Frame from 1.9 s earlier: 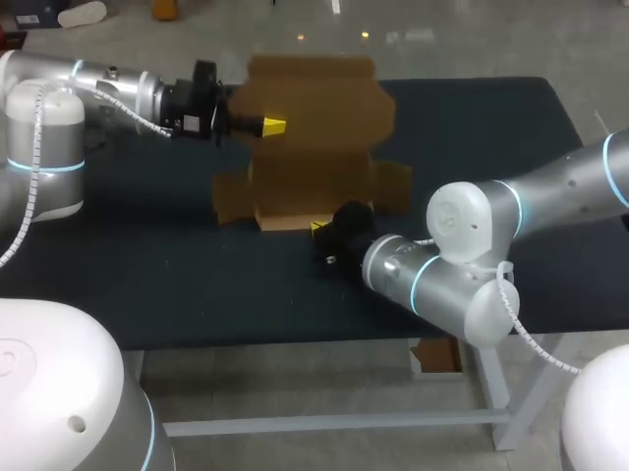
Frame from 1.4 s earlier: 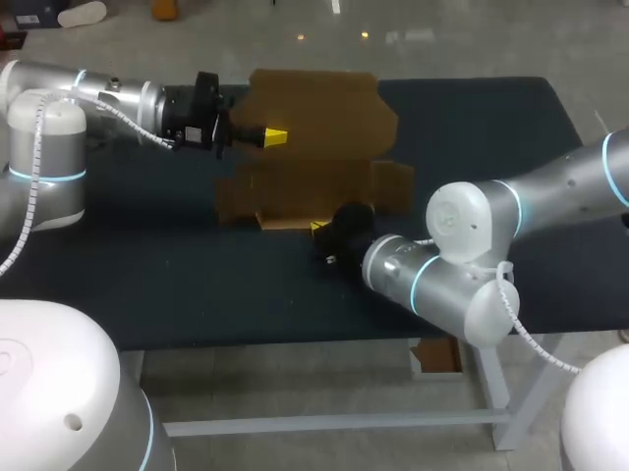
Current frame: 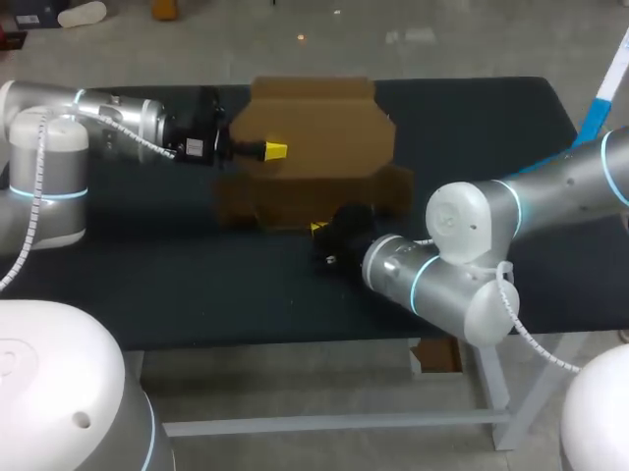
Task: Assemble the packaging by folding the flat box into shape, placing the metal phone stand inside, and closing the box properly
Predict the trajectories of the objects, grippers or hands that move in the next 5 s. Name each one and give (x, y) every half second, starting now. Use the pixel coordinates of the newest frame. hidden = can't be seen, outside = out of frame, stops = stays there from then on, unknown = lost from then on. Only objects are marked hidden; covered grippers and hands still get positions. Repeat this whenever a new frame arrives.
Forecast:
brown cardboard box: (313, 158) (314, 155) (315, 153) (316, 150) (316, 146) (316, 145) (316, 145) (316, 142) (314, 136) (312, 127) (311, 121)
blue and white hockey stick: (591, 120) (551, 129) (511, 139) (486, 144) hidden (596, 76) hidden hidden hidden hidden hidden
robot's left gripper: (278, 150) (279, 152) (280, 155) (282, 156) (282, 154) (282, 154) (282, 154) (281, 151) (280, 139) (276, 123) (274, 107)
robot's right gripper: (320, 229) (320, 229) (320, 229) (320, 229) (320, 229) (320, 229) (318, 228) (317, 229) (317, 226) (329, 228) (344, 230)

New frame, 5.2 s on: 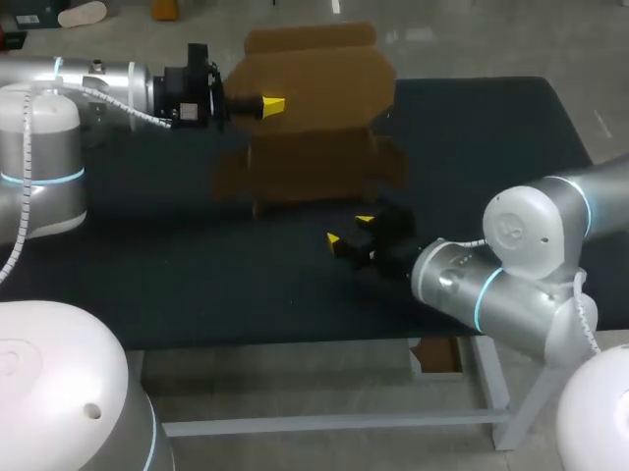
brown cardboard box: (311, 120) (309, 116) (311, 124) (313, 131) (313, 131) (311, 130) (310, 130) stops
blue and white hockey stick: hidden (626, 142) hidden (623, 148) (619, 155) (615, 168) (619, 179) hidden hidden hidden hidden
robot's right gripper: (351, 230) (363, 238) (378, 249) (384, 260) (392, 266) (406, 271) (408, 274) (394, 271) (385, 266) (377, 266) (365, 261)

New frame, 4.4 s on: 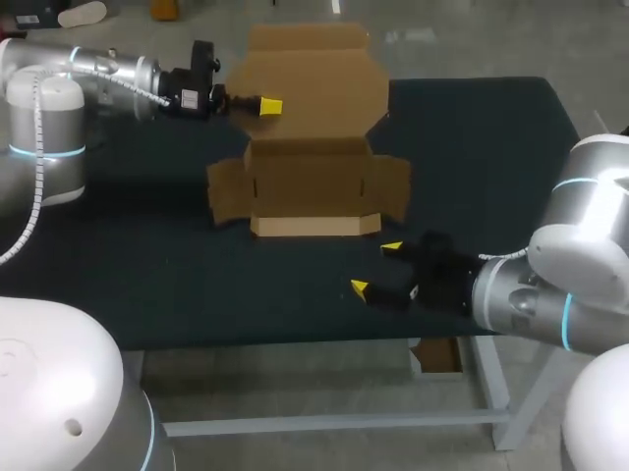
brown cardboard box: (309, 133) (309, 134) (309, 134) (309, 134) (309, 134) (309, 134) (309, 134) (309, 135) (309, 139) (309, 145) (309, 152)
robot's left gripper: (273, 106) (272, 108) (272, 108) (273, 108) (273, 108) (273, 108) (273, 108) (273, 108) (274, 115) (273, 128) (272, 140)
robot's right gripper: (377, 266) (367, 262) (356, 258) (342, 249) (330, 238) (325, 233) stops

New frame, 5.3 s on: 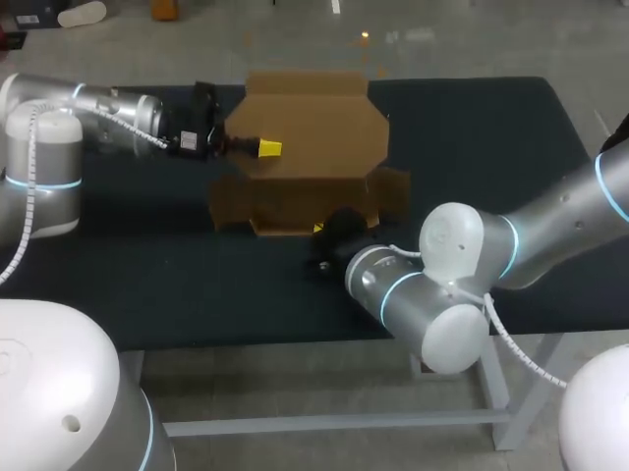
robot's right gripper: (324, 231) (324, 231) (324, 231) (324, 231) (324, 230) (321, 231) (334, 239) (367, 247) (392, 257) (420, 256) (424, 257)

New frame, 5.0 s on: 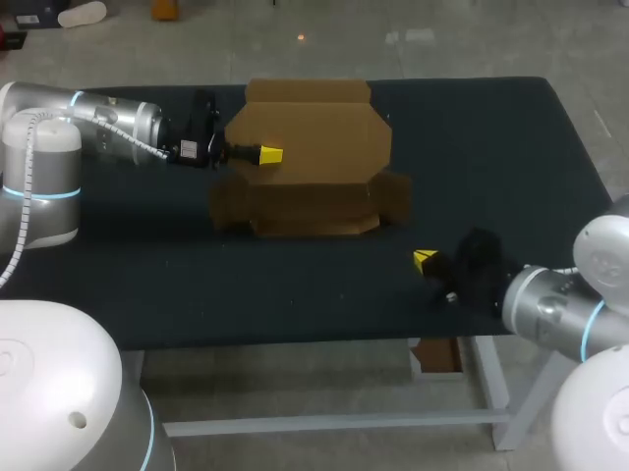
robot's right gripper: (424, 257) (413, 251) (401, 245) (399, 246) (392, 240) (388, 234) (379, 228) (365, 221) (353, 217) (366, 224) (376, 234)

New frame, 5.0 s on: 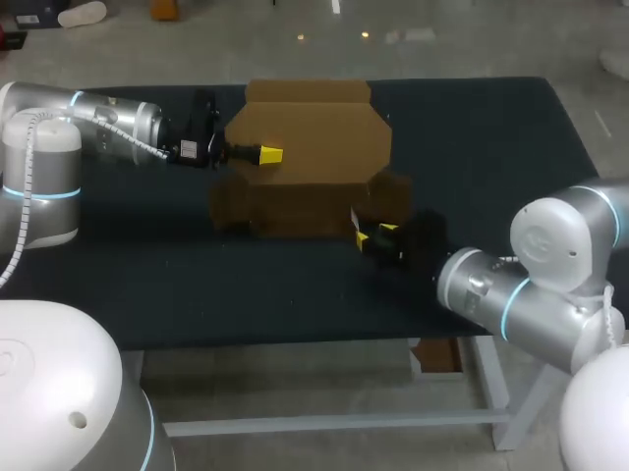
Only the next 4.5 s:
robot's right gripper: (376, 234) (400, 242) (407, 240) (414, 241) (419, 242) (419, 242) (416, 240) (416, 240) (417, 239) (433, 236)

